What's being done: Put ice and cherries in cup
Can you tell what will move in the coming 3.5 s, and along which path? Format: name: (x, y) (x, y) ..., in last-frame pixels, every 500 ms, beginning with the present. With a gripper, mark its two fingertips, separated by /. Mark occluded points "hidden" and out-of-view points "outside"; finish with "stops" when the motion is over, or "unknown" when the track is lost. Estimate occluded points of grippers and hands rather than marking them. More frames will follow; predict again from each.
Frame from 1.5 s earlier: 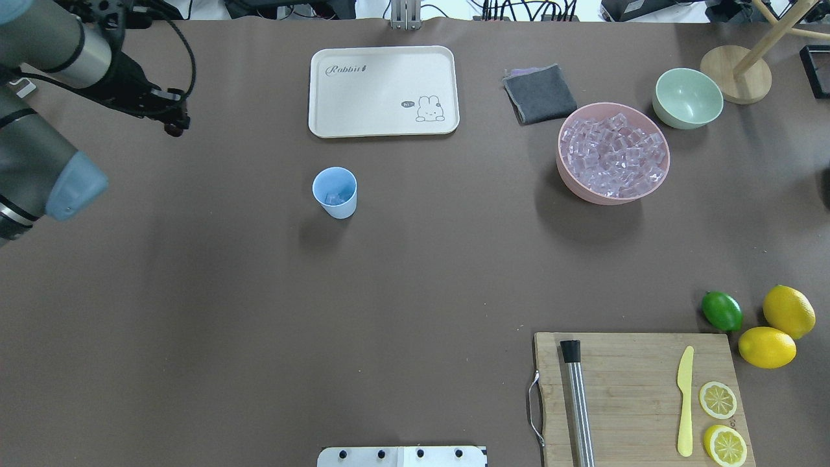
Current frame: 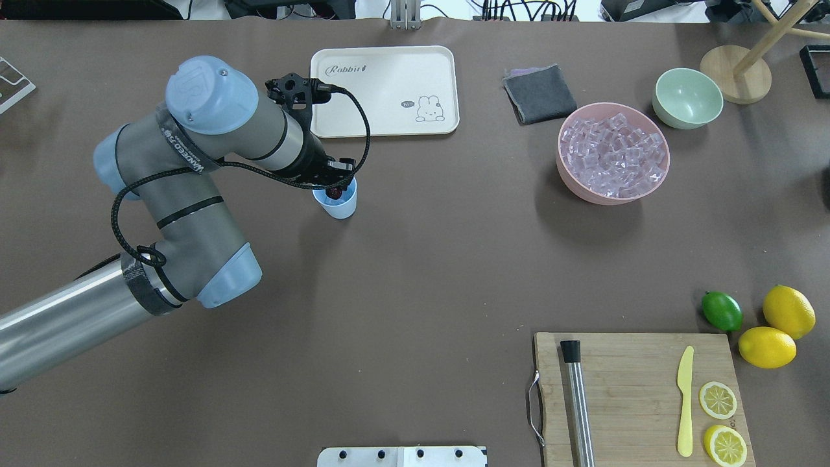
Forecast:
robot's left gripper: (333, 184)/(344, 185) (315, 178)/(350, 180) (193, 136)/(237, 140) (19, 144)/(65, 149) outside outside outside outside

